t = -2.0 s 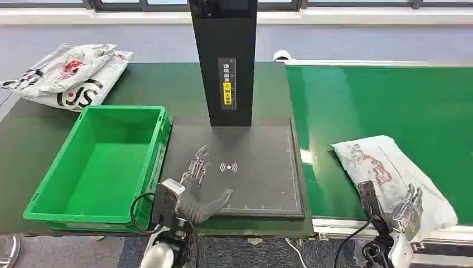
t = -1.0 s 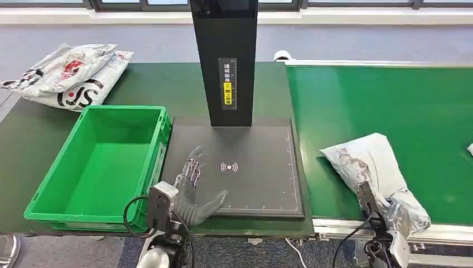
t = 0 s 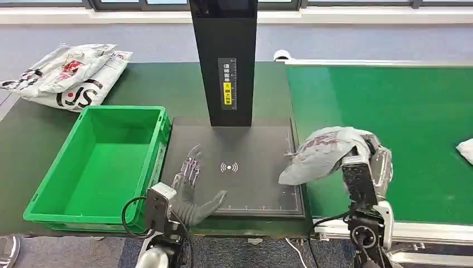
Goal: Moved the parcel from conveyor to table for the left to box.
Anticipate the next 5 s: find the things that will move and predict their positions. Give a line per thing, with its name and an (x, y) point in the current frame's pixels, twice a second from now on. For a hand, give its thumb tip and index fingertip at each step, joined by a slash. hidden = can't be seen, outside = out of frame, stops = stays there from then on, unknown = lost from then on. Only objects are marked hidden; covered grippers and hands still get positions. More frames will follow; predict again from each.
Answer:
grey-white parcel with dark red print: (330, 153) (297, 170) (262, 182) (268, 178) (268, 179) (271, 180) (273, 170) (290, 180) stops
long white parcel with red print: (468, 153) (467, 155) (466, 158) (466, 159) (465, 161) (464, 163) (463, 165) (462, 168) (460, 171) (459, 174) (456, 177)
left robot hand: (225, 192)/(200, 145) (228, 187)/(203, 141) (228, 187)/(205, 140) (229, 180)/(205, 135) (230, 179)/(205, 135) (228, 182)/(205, 138) (227, 186)/(202, 141) (227, 186)/(202, 141) (228, 186)/(202, 141) (249, 171)/(226, 118) (278, 172)/(278, 128)
right robot hand: (353, 150)/(367, 137) (312, 157)/(313, 136) (287, 163)/(285, 144) (276, 154)/(276, 133) (277, 159)/(293, 121) (288, 158)/(307, 130) (299, 157)/(343, 105) (336, 144)/(412, 97) (338, 148)/(415, 100) (344, 145)/(423, 98) (334, 134)/(407, 89)

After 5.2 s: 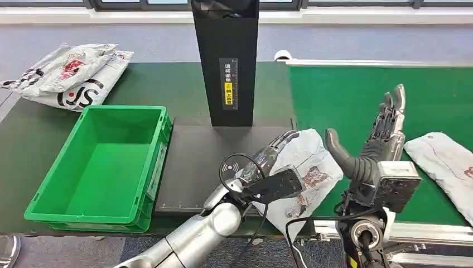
grey-white parcel with dark red print: (291, 180) (291, 180) (291, 179) (292, 173) (290, 169) (287, 165) (260, 122) (192, 90) (158, 115) (133, 153) (118, 175)
long white parcel with red print: (455, 178) (452, 179) (448, 181) (443, 181) (438, 181) (434, 181) (428, 181) (422, 181) (418, 181) (414, 181) (409, 180)
left robot hand: (290, 172)/(299, 133) (294, 180)/(302, 143) (303, 204)/(316, 178) (298, 203)/(308, 185) (291, 200)/(298, 187) (282, 197)/(287, 187) (247, 126)/(246, 112) (166, 90)/(161, 70) (136, 109)/(124, 77) (120, 138)/(102, 94) (126, 156)/(101, 107)
right robot hand: (330, 130)/(401, 85) (328, 129)/(398, 84) (326, 127)/(395, 83) (326, 128)/(393, 83) (326, 128)/(393, 83) (325, 129)/(392, 84) (331, 134)/(395, 95) (346, 147)/(408, 116) (353, 153)/(416, 124) (358, 156)/(422, 128) (362, 161)/(424, 135)

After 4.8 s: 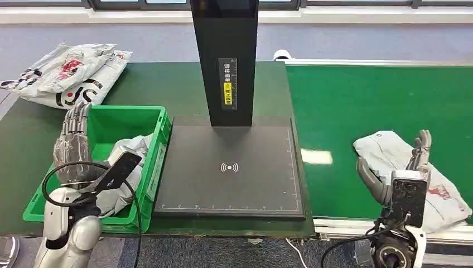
long white parcel with red print: (411, 181) (406, 180) (401, 180) (396, 179) (390, 179) (385, 178) (380, 178) (372, 179) (359, 178) (336, 164) (305, 135)
left robot hand: (111, 155)/(89, 104) (148, 156)/(119, 111) (185, 161)/(153, 118) (222, 170)/(194, 125) (231, 172)/(206, 129) (231, 173)/(206, 130) (229, 174)/(205, 130) (227, 174)/(204, 130) (225, 175)/(202, 129) (226, 174)/(203, 128) (227, 170)/(203, 124)
right robot hand: (361, 158)/(426, 131) (363, 166)/(422, 141) (363, 172)/(415, 150) (360, 175)/(402, 156) (364, 182)/(405, 172) (373, 193)/(412, 184) (385, 205)/(418, 194) (387, 203)/(410, 198) (383, 198)/(397, 196) (367, 181)/(378, 177) (342, 148)/(352, 138)

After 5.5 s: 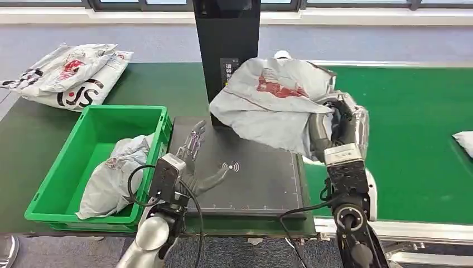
long white parcel with red print: (273, 106) (242, 113) (268, 148) (266, 153) (268, 160) (270, 164) (270, 164) (270, 164) (270, 164) (270, 164) (265, 164)
white parcel with faded red print: (467, 144) (466, 147) (466, 150) (465, 153) (465, 157) (464, 161) (462, 164) (460, 168) (457, 171) (454, 173) (450, 173)
left robot hand: (228, 166)/(204, 121) (220, 157)/(194, 113) (196, 156)/(166, 115) (193, 156)/(163, 114) (193, 157)/(163, 115) (210, 155)/(184, 109) (248, 149)/(238, 103) (276, 160)/(279, 122) (281, 182)/(288, 147) (277, 189)/(283, 158) (270, 190)/(273, 163)
right robot hand: (317, 115)/(325, 98) (283, 118)/(287, 101) (303, 148)/(307, 134) (307, 154)/(313, 139) (313, 157)/(336, 131) (347, 155)/(390, 109) (372, 146)/(414, 96) (343, 130)/(396, 91) (323, 126)/(389, 88) (320, 125)/(386, 87) (319, 124)/(385, 85)

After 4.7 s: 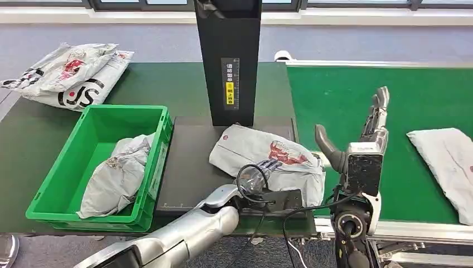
long white parcel with red print: (270, 164) (261, 165) (253, 166) (214, 158) (155, 144) (96, 130) (71, 137) (75, 150) (88, 156) (100, 159) (100, 158)
white parcel with faded red print: (452, 173) (448, 174) (443, 174) (439, 174) (435, 174) (431, 174) (427, 174) (422, 174) (418, 174) (413, 174) (408, 174)
left robot hand: (275, 192)/(282, 162) (267, 188)/(268, 163) (259, 183)/(254, 165) (220, 170)/(211, 154) (160, 152)/(149, 134) (99, 133)/(86, 115) (75, 134)/(62, 118) (82, 140)/(68, 123) (115, 142)/(97, 113) (173, 145)/(152, 100) (217, 151)/(195, 99)
right robot hand: (319, 125)/(385, 87) (319, 123)/(385, 84) (319, 121)/(386, 80) (324, 126)/(390, 87) (331, 137)/(396, 101) (339, 148)/(402, 115) (347, 153)/(413, 122) (351, 154)/(419, 123) (349, 151)/(417, 118) (345, 146)/(410, 114) (345, 153)/(406, 126)

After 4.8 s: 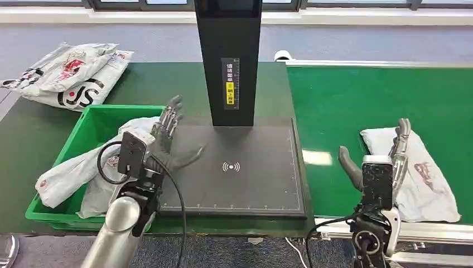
white parcel with faded red print: (410, 174) (404, 173) (398, 173) (393, 173) (388, 173) (382, 172) (375, 172) (362, 167) (352, 146) (317, 84) (297, 80)
left robot hand: (204, 147)/(180, 96) (236, 158)/(219, 103) (238, 159)/(221, 105) (239, 161)/(222, 108) (239, 163)/(222, 111) (239, 164)/(222, 112) (239, 164)/(222, 112) (239, 163)/(222, 111) (239, 163)/(221, 111) stops
right robot hand: (342, 147)/(405, 118) (350, 161)/(407, 136) (366, 174)/(419, 155) (372, 186)/(417, 174) (369, 191)/(405, 186) (366, 192)/(395, 189) (365, 192)/(390, 189) (365, 191)/(380, 189) (359, 171)/(372, 165) (338, 131)/(354, 117) (311, 131)/(326, 116)

